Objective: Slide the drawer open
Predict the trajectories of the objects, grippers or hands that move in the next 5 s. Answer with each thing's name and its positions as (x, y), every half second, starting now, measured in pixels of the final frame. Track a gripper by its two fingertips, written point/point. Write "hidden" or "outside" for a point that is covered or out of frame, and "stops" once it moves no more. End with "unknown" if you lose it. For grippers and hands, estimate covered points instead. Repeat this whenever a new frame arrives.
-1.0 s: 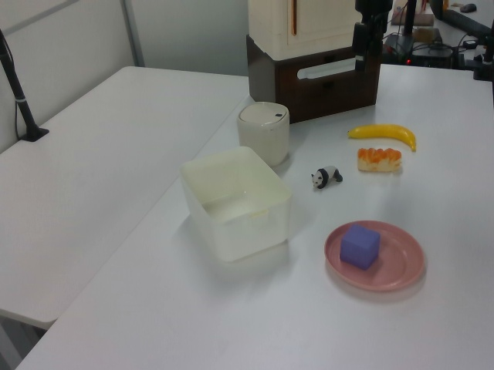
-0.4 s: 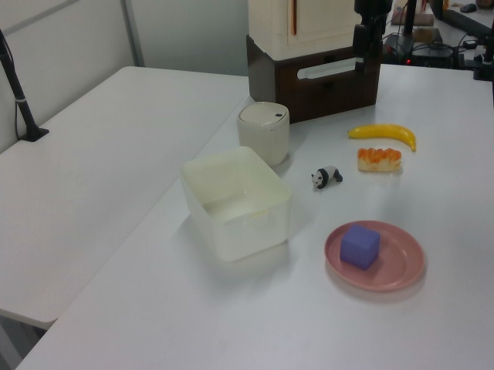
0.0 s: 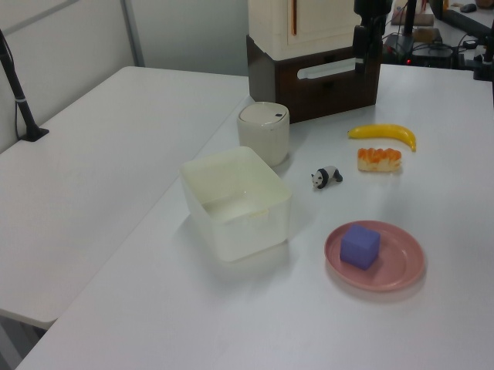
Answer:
gripper: (372, 57)/(360, 71) (367, 66)/(357, 81) (364, 73)/(355, 88) (359, 70)/(363, 85) (352, 63)/(361, 80) (339, 61)/(349, 80) (336, 57)/(347, 77) (331, 66)/(343, 86) stops

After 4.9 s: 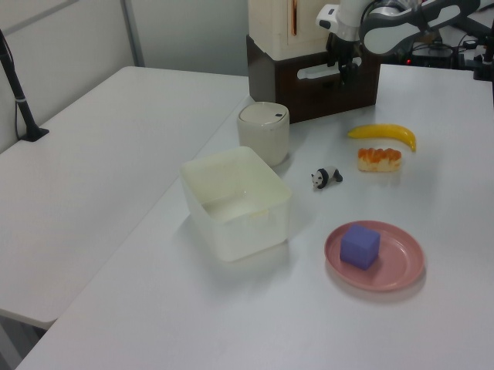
dark brown drawer with white handle: (329, 69) (329, 69) (330, 69) (330, 69) (330, 69) (332, 67) (333, 64) (335, 65) (337, 68) (340, 75) (340, 75)
gripper: (331, 66)/(341, 86) (333, 70)/(339, 81) (334, 71)/(337, 76) (335, 72)/(336, 75) (335, 71)/(337, 74) (336, 70)/(338, 73) (340, 66)/(341, 70) (340, 67)/(341, 70) (346, 71)/(347, 74) (349, 77)/(352, 81) (346, 77)/(351, 85)

